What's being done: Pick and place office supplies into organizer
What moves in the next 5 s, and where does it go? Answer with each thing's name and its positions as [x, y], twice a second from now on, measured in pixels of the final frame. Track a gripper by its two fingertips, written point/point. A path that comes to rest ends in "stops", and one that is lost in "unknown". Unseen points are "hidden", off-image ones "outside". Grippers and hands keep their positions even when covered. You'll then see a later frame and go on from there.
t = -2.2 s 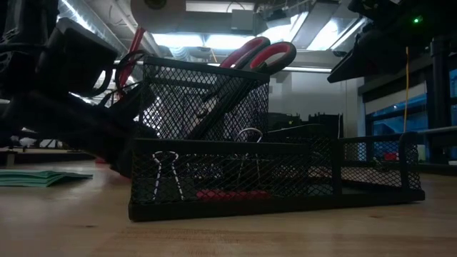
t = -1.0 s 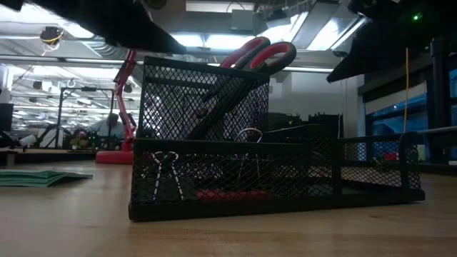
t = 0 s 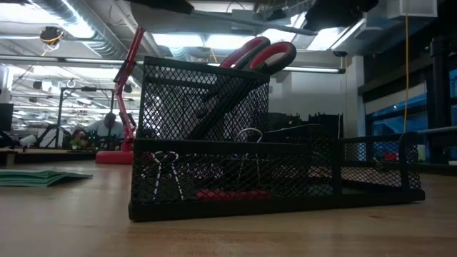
light blue pen: [248, 21] [253, 19] hidden hidden hidden hidden [277, 16] hidden hidden [233, 6] [215, 11]
robot's left gripper: [192, 11]/[191, 11] [193, 6]/[193, 6] outside outside outside outside outside [175, 4]/[169, 1] [159, 50]/[154, 50] [158, 58]/[153, 58] [157, 59]/[153, 59]
robot's right gripper: [307, 20]/[304, 31] outside outside outside/[223, 11] outside outside outside outside outside outside outside

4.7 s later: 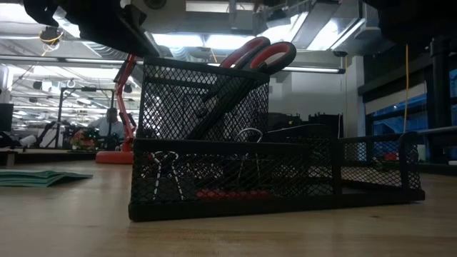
light blue pen: [233, 6] [219, 15] [230, 25] [231, 26] [230, 21] [222, 24] [178, 23] [163, 8] [167, 24] [166, 64] [163, 91]
robot's left gripper: [158, 58]/[153, 58] [157, 59]/[153, 59] [157, 60]/[153, 58] [156, 60]/[153, 58] [151, 61]/[147, 58] [148, 60]/[143, 57] [143, 64]/[138, 61] [122, 76]/[114, 73] [116, 83]/[108, 81] stops
robot's right gripper: outside outside outside outside outside outside outside outside outside [165, 28]/[167, 29] [159, 35]/[162, 36]

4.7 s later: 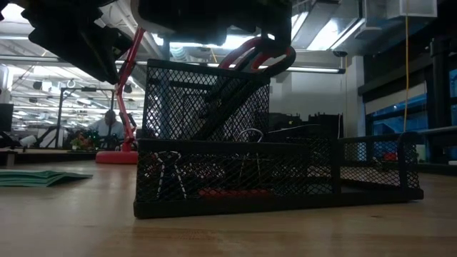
light blue pen: [165, 89] [161, 92] [157, 94] stops
robot's left gripper: [116, 84]/[107, 82] [116, 84]/[107, 82] [115, 84]/[107, 82] [117, 82]/[108, 80] [118, 81]/[109, 79] [120, 78]/[111, 77] [120, 79]/[111, 77] [135, 70]/[129, 68] [139, 66]/[133, 64] stops
robot's right gripper: [165, 35]/[168, 36] [152, 33]/[162, 37] [149, 11]/[172, 20] outside outside outside outside outside/[317, 15] [339, 69]/[346, 76] [349, 84]/[360, 88] [345, 83]/[354, 86]

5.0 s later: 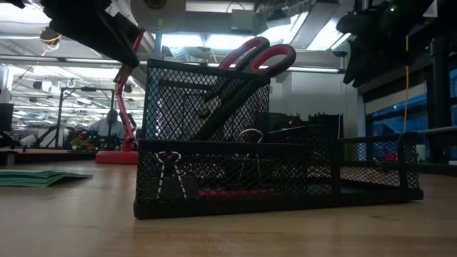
robot's left gripper: [137, 66]/[130, 63] [136, 66]/[130, 62] [145, 60]/[139, 58] [149, 61]/[143, 59] stops
robot's right gripper: [345, 83]/[354, 86] [353, 98]/[363, 99] [358, 117]/[369, 115] [366, 135]/[376, 131] [367, 148]/[376, 142] [370, 158]/[379, 151] [369, 164]/[378, 157] [369, 165]/[378, 159] [372, 163]/[377, 161] [374, 162]/[375, 162] [350, 153]/[350, 153]

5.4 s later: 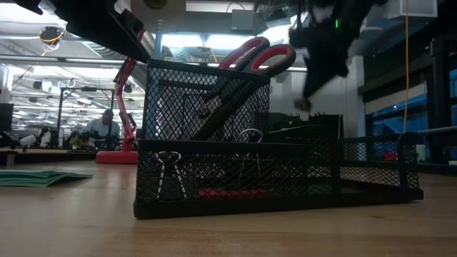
large black binder clip: [303, 105] [280, 14] [300, 9] [279, 63] [262, 108] [262, 114] [262, 121] [261, 124] [261, 124] [248, 143] [248, 143]
black mesh desk organizer: [263, 151] [263, 151] [263, 151] [259, 151] [256, 151] [255, 151] [255, 151] [254, 151] [254, 151] [249, 150] [249, 150]
robot's right gripper: [306, 103]/[306, 103] [298, 6]/[298, 6] outside [293, 31]/[293, 31] [255, 106]/[255, 106] [263, 122]/[263, 122] [266, 129]/[265, 129] [267, 129]/[265, 130] [267, 131]/[265, 131] [258, 154]/[257, 154] [256, 153]/[255, 152]

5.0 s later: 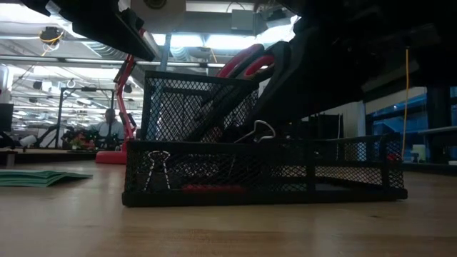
light blue pen: [157, 103] [157, 103] [158, 103] [159, 103] [171, 107] [191, 113] [197, 114] [192, 112] [197, 114] [201, 116] [200, 116]
large black binder clip: [248, 143] [249, 145] [250, 146] [251, 147] [255, 147] [260, 148] [259, 145] stops
robot's right gripper: [256, 153]/[255, 152] [257, 155]/[252, 151] [259, 151]/[252, 147] [258, 145]/[251, 139] [257, 139]/[249, 132] [256, 134]/[249, 128] [251, 129]/[245, 123] [246, 122]/[240, 117] [245, 107]/[238, 103] [286, 47]/[277, 49] [367, 23]/[354, 29]

